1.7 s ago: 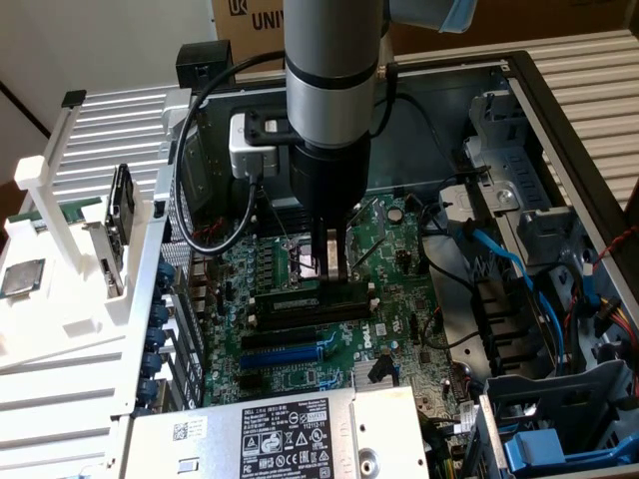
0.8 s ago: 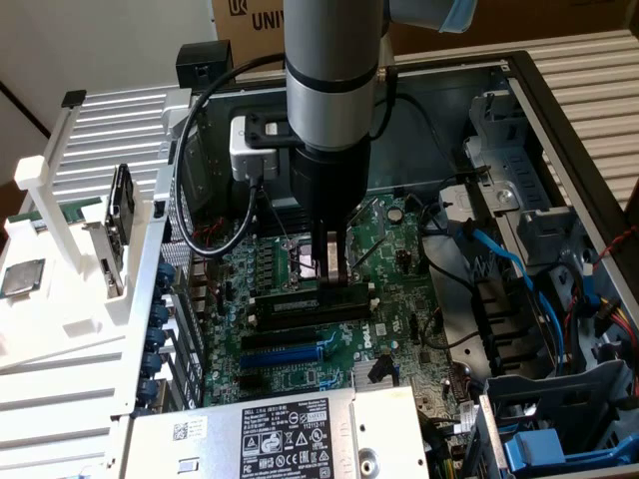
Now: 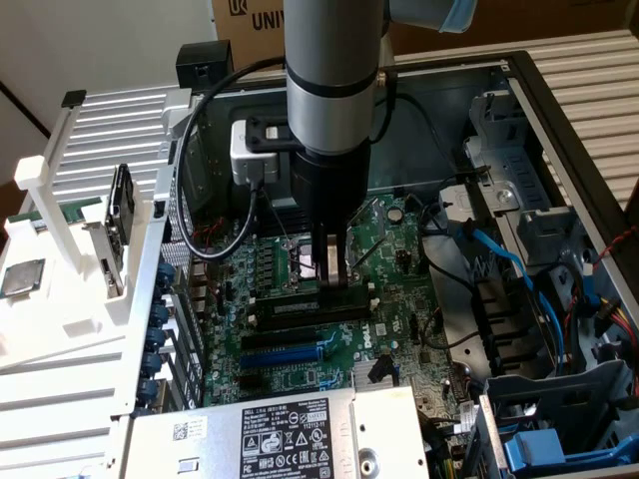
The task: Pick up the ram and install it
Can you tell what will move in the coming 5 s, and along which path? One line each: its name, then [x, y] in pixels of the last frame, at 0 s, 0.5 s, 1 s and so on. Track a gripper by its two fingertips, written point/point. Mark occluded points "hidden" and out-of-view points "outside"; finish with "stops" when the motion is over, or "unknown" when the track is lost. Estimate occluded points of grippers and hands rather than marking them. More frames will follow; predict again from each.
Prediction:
black two-finger gripper: [334, 301]/[333, 296] [334, 303]/[333, 298] [334, 304]/[333, 299] [334, 305]/[333, 300] [334, 306]/[333, 301] [334, 303]/[333, 295] [333, 299]/[332, 289] [332, 295]/[331, 283] stops

